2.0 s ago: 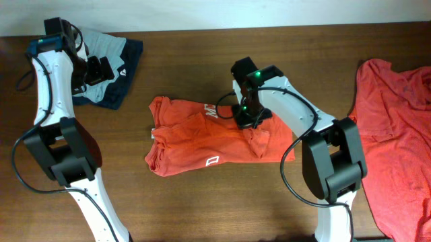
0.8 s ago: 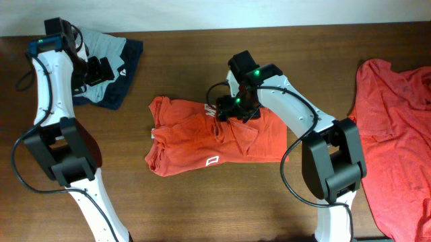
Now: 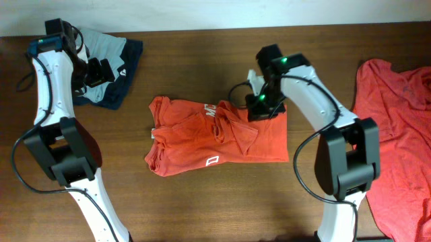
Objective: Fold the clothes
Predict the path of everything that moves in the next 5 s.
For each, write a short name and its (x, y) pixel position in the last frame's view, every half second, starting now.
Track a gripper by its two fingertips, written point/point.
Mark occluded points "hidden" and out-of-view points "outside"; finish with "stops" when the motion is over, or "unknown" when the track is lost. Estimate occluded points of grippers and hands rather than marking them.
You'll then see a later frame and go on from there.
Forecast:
robot's left gripper: (84, 92)/(113, 80) (84, 93)/(113, 80) (84, 93)/(113, 80) (84, 93)/(113, 80) (100, 88)/(124, 77) (121, 80)/(149, 73) stops
robot's right gripper: (248, 122)/(254, 121) (236, 134)/(240, 134) (215, 134)/(219, 135) (238, 120)/(245, 120) (269, 117)/(284, 118) (260, 116)/(273, 114) (205, 116)/(217, 104) (201, 121)/(211, 110) (198, 122)/(205, 113) (202, 121)/(203, 121) (210, 126)/(210, 126)

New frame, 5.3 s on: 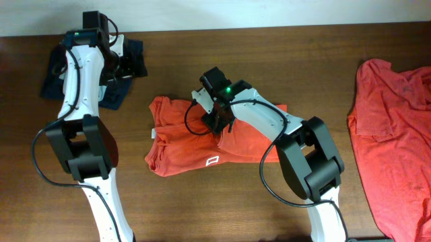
robot's right gripper: (212, 124)/(213, 124) (215, 123)/(215, 123) (211, 127)/(220, 119) (212, 97)/(213, 97) (210, 127)/(210, 127) (211, 132)/(211, 132) (207, 127)/(207, 126) (174, 138)/(174, 138) (172, 151)/(172, 151) (210, 110)/(214, 108) (281, 111)/(298, 113)

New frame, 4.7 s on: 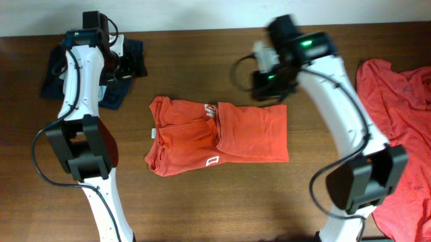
orange-red soccer T-shirt: (213, 134) (213, 134) (213, 134) (236, 134) (265, 128) (282, 122) (270, 126) (265, 128) stops
robot's right gripper: (256, 98)/(267, 97) (280, 122)/(298, 125) (274, 131)/(285, 134) (286, 134)/(286, 134) (335, 109)/(336, 109) (321, 98)/(321, 99) (274, 108)/(275, 107) (252, 115)/(255, 113) (237, 116)/(253, 109) (268, 95)/(268, 95) (276, 103)/(276, 103)

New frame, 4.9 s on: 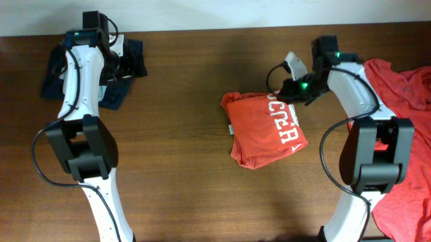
robot's right gripper: (277, 99)/(277, 99) (272, 110)/(272, 110) (278, 81)/(278, 81) (261, 110)/(261, 110) (261, 106)/(262, 106) (268, 125)/(269, 125) (269, 136)/(269, 136) (286, 136)/(286, 136) (281, 153)/(281, 153) (285, 104)/(285, 104) (270, 110)/(270, 110)

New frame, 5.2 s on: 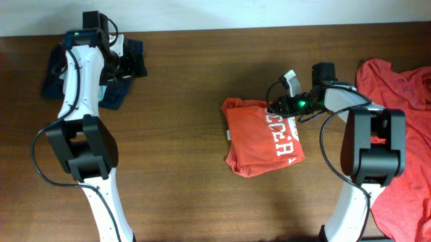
robot's left gripper: (118, 80)/(146, 73) (118, 80)/(146, 73) (118, 80)/(146, 73) (118, 80)/(146, 73) (118, 80)/(146, 73) (118, 80)/(146, 73) (118, 80)/(146, 73) (118, 80)/(146, 73) (117, 73)/(145, 66) (146, 93)/(172, 85) (203, 120)/(232, 119)
robot's right gripper: (268, 108)/(268, 108) (258, 105)/(258, 105) (242, 155)/(242, 155) (243, 169)/(244, 169) (233, 121)/(233, 121) (231, 111)/(232, 111) (225, 96)/(226, 96) (293, 66)/(313, 75) (348, 80)/(374, 92) (351, 81)/(378, 94) (351, 81)/(378, 94)

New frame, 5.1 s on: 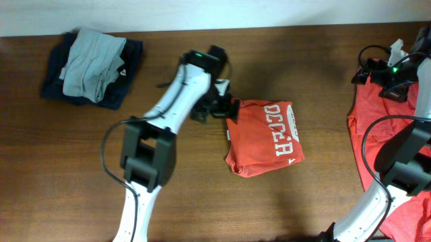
orange-red soccer T-shirt: (262, 136) (262, 136) (262, 136) (265, 136) (265, 136) (261, 134) (241, 122) (235, 101) (198, 75) (146, 46) (109, 28)
robot's left gripper: (210, 122)/(240, 122) (226, 130)/(257, 134) (223, 130)/(253, 132) (224, 138)/(253, 137) (238, 139)/(251, 138) (244, 138)/(247, 138) (223, 116)/(226, 116) (219, 90)/(222, 90) (189, 53)/(192, 53) (128, 26)/(132, 25) (87, 12)/(91, 10)

